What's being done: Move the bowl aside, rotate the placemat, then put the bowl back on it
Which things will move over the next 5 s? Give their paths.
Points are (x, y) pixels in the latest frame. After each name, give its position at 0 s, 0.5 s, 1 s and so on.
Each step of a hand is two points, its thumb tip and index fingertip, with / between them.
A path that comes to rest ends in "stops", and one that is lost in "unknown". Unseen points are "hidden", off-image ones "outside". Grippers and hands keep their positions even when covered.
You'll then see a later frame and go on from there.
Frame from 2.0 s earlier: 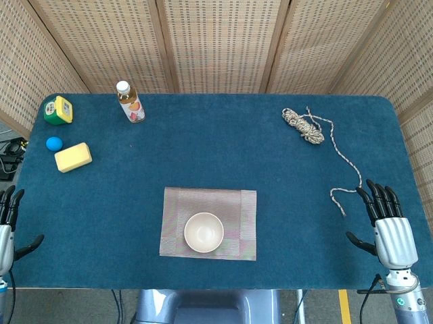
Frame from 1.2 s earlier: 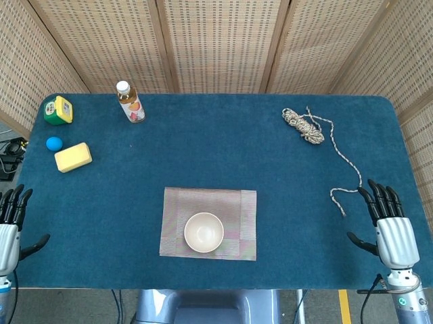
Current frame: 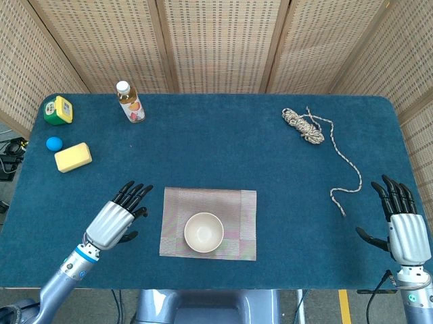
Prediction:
cream bowl: (204, 232) (204, 232) (204, 232) (204, 232) (198, 232) (172, 220) (134, 208) (98, 206) (91, 209) (95, 203) (97, 215)
left robot hand: (137, 233)/(146, 215) (156, 239)/(168, 223) (172, 241)/(185, 225) (186, 241)/(197, 226) (185, 238)/(196, 224) (160, 225)/(169, 212) (123, 215)/(132, 202) (87, 215)/(95, 201) (80, 218)/(87, 204) (78, 217)/(92, 189) (75, 216)/(91, 183)
right robot hand: (357, 228)/(372, 183) (361, 227)/(378, 181) (363, 226)/(382, 180) (366, 226)/(385, 179) (367, 225)/(387, 179) (365, 226)/(385, 179) (363, 227)/(382, 180) (359, 228)/(377, 181) stops

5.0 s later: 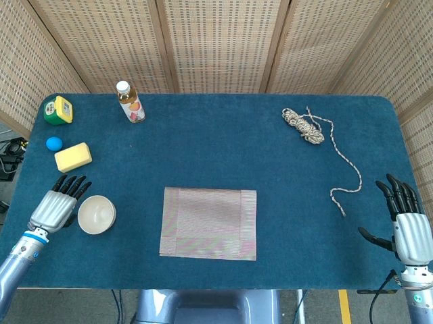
left robot hand: (75, 216)/(91, 183) (83, 216)/(97, 178) (128, 233)/(146, 197) (156, 245)/(175, 215) (163, 251)/(183, 220) (163, 251)/(181, 220) (168, 249)/(185, 220) (172, 247)/(188, 224) (171, 249)/(188, 226) stops
right robot hand: (359, 228)/(377, 182) (360, 228)/(378, 182) (363, 228)/(382, 181) (366, 226)/(387, 180) stops

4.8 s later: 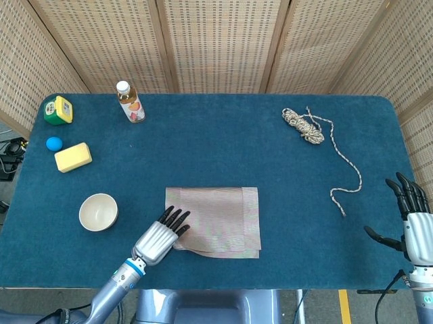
brown woven placemat: (212, 222) (213, 222) (213, 222) (213, 222) (213, 222) (213, 222) (212, 222) (210, 220) (209, 216) (207, 211) (205, 207)
left robot hand: (173, 247)/(189, 226) (175, 248)/(190, 229) (173, 248)/(188, 229) (172, 249)/(188, 228) (171, 249)/(187, 227) (172, 245)/(181, 232) (171, 233)/(177, 226) (167, 208)/(170, 205) (161, 171)/(163, 167) (158, 149)/(159, 146) (156, 144)/(158, 140)

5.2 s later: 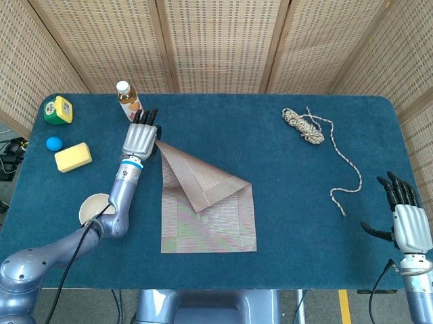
brown woven placemat: (205, 207) (205, 206) (205, 206) (205, 206) (206, 205) (206, 200) (207, 190) stops
left robot hand: (157, 142)/(159, 138) (154, 140)/(156, 136) (152, 138)/(152, 134) (158, 138)/(162, 128) (170, 140)/(176, 125) (182, 146)/(188, 123) (184, 145)/(189, 122) (168, 155)/(177, 125) (101, 194)/(103, 151) (59, 223)/(51, 177) (48, 221)/(35, 175)
right robot hand: (361, 223)/(378, 178) (363, 223)/(379, 178) (361, 223)/(377, 178) (359, 224)/(373, 179) (360, 225)/(375, 179) (360, 226)/(375, 180) (360, 228)/(375, 182) (357, 229)/(370, 184) (353, 232)/(365, 185) (319, 239)/(321, 193) (264, 244)/(255, 200)

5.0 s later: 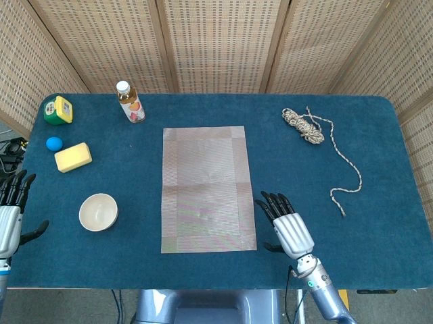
brown woven placemat: (207, 190) (207, 190) (207, 190) (207, 190) (207, 190) (206, 187) (206, 186) (206, 186) (206, 186) (212, 190) (233, 207)
left robot hand: (48, 221)/(35, 175) (45, 223)/(30, 176) (41, 224)/(29, 176) (38, 226)/(26, 177) (40, 226)/(29, 178) (42, 227)/(32, 179) (44, 227)/(34, 179) (45, 227)/(34, 179) (45, 228)/(36, 179) stops
right robot hand: (264, 244)/(255, 200) (254, 253)/(245, 209) (250, 259)/(241, 215) (247, 258)/(238, 215) (245, 251)/(237, 212) (244, 240)/(239, 206) (241, 239)/(236, 213) (240, 237)/(240, 225) (242, 239)/(243, 231) (257, 241)/(258, 234) (291, 248)/(292, 241)

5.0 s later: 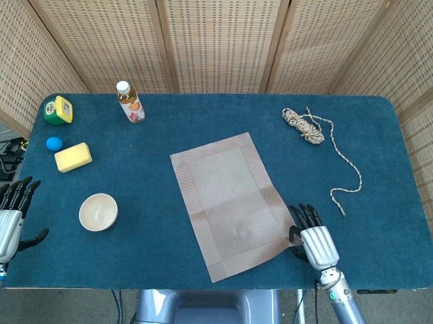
brown woven placemat: (233, 207) (246, 201) (255, 192) (258, 190) stops
left robot hand: (48, 229)/(40, 182) (49, 229)/(42, 181) (51, 229)/(44, 181) (51, 229)/(45, 181) (57, 225)/(51, 177) (85, 204)/(86, 154) (128, 184)/(142, 140) (155, 185)/(173, 146) (173, 186)/(192, 153) (186, 185)/(203, 157) (193, 185)/(210, 159)
right robot hand: (291, 248)/(292, 241) (315, 220)/(316, 215) (325, 191)/(323, 180) (332, 186)/(327, 154) (350, 200)/(361, 158) (370, 214)/(396, 169) (381, 215)/(414, 170) (385, 213)/(421, 168) (386, 211)/(425, 166) (390, 210)/(430, 165) (389, 209)/(430, 165)

